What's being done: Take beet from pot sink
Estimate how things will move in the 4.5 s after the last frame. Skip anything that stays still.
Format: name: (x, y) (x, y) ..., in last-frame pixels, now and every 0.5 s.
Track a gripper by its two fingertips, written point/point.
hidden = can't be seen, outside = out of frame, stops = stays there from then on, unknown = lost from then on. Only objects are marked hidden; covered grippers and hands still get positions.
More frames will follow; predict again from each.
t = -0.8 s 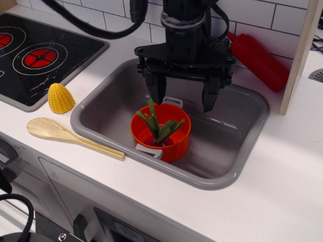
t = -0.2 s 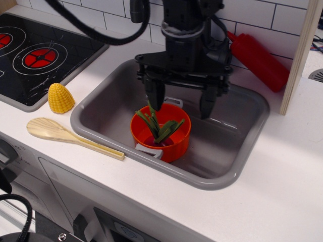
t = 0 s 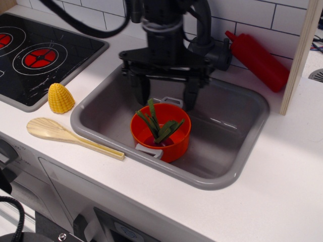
purple beet with green leaves: (159, 134) (161, 134) (163, 134) (166, 133) (171, 119) (194, 117) (208, 139) (210, 155) (205, 159) (202, 160)
black two-finger gripper: (143, 105)/(188, 110) (138, 116)/(182, 120) (138, 123)/(176, 125) (148, 124)/(169, 124) (160, 104)/(172, 105) (183, 95)/(195, 95) (201, 119)/(213, 119) (208, 138)/(220, 138) (204, 140)/(233, 142) (200, 128)/(251, 132)

